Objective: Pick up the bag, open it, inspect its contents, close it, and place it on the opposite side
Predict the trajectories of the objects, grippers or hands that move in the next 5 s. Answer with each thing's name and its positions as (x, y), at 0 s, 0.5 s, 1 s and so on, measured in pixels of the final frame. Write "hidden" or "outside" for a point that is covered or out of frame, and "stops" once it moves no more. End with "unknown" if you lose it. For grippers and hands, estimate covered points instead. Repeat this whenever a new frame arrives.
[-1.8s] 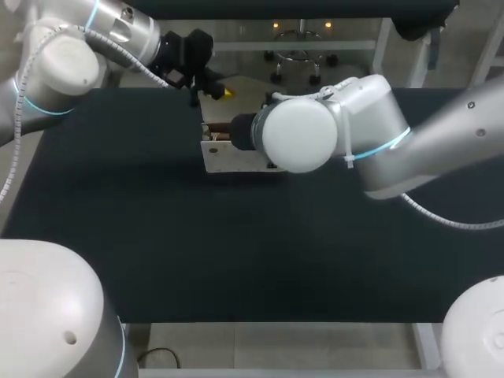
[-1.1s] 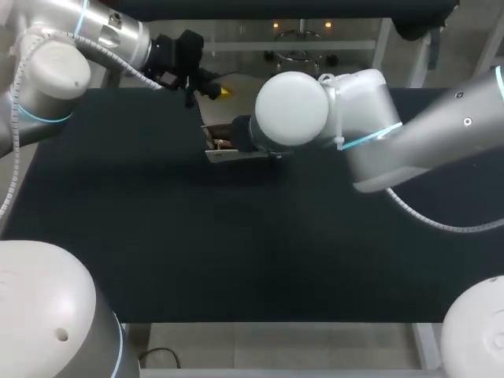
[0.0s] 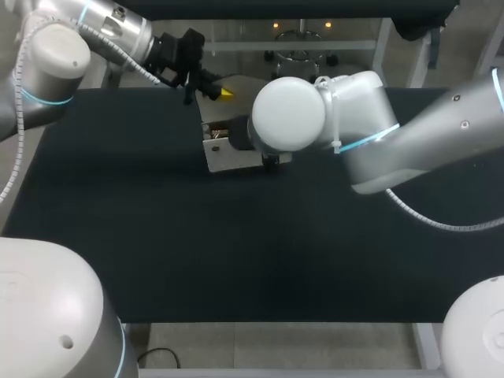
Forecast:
white flap handbag: (245, 128) (245, 135) (245, 142) stops
robot's left gripper: (228, 92) (230, 93) (232, 99) (230, 102) stops
robot's right gripper: (266, 134) (266, 127) (272, 123) (270, 125) (267, 130) (265, 136) (264, 137) (264, 139) (266, 146) (264, 147) (265, 151)

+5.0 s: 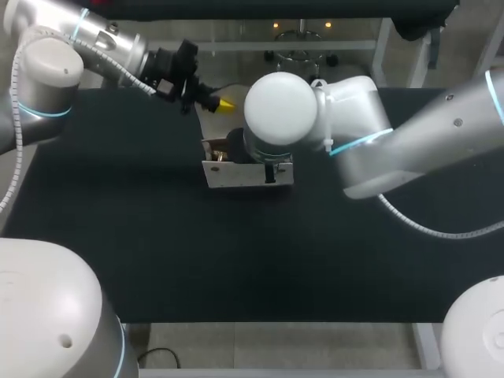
white flap handbag: (246, 143) (247, 142) (247, 141) (248, 141) (248, 141) (248, 141) (248, 139) (248, 144) (249, 148) (248, 152) (247, 153)
robot's left gripper: (227, 104) (229, 104) (231, 103) (231, 104) (231, 104) (231, 104) (232, 103) (233, 104) (235, 106) (235, 108) (234, 113)
robot's right gripper: (265, 151) (265, 152) (267, 151) (267, 151) (267, 150) (266, 149) (266, 148) (264, 142) (266, 130) (270, 128) (275, 135)

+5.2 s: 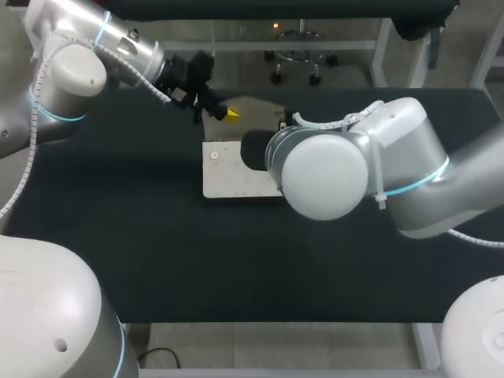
white flap handbag: (247, 152) (243, 165) (243, 169) (236, 159) (238, 164) (237, 173) (236, 171) (237, 163) (239, 168) (238, 176) (238, 178)
robot's left gripper: (233, 113) (233, 129) (233, 132) (224, 121) (229, 130) (225, 139) (228, 142) (228, 130) (230, 135) (231, 144) (230, 146)
robot's right gripper: (280, 143) (279, 157) (275, 157) (268, 179) (261, 198) (267, 195) (265, 192) (265, 197) (264, 198) (265, 192) (264, 189)

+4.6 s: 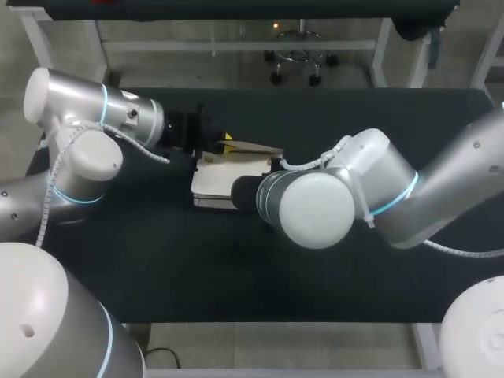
robot's left gripper: (230, 145) (230, 147) (233, 148) (234, 147) (232, 152) (228, 153) (227, 144) (227, 155) (221, 171) (221, 167) (225, 164)

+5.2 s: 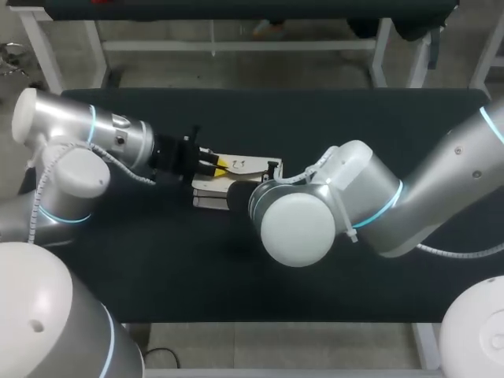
robot's left gripper: (222, 167) (228, 171) (223, 166) (230, 165) (226, 169) (227, 168) (228, 163) (218, 152) (204, 149) (184, 153) (180, 154)
robot's right gripper: (264, 191) (264, 192) (263, 192) (264, 191) (263, 191) (263, 191) (263, 192) (262, 190) (265, 183) (287, 160) (292, 154)

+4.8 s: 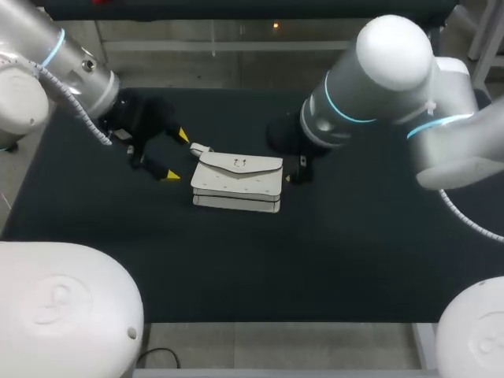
robot's left gripper: (178, 156) (196, 151) (200, 137) (191, 144) (179, 149) (180, 152) (182, 157) (188, 159) (196, 161) (199, 162) (201, 163)
robot's right gripper: (292, 155) (290, 150) (298, 127) (297, 137) (305, 145) (307, 150) (298, 157) (288, 167) (285, 168) (280, 168) (275, 170)

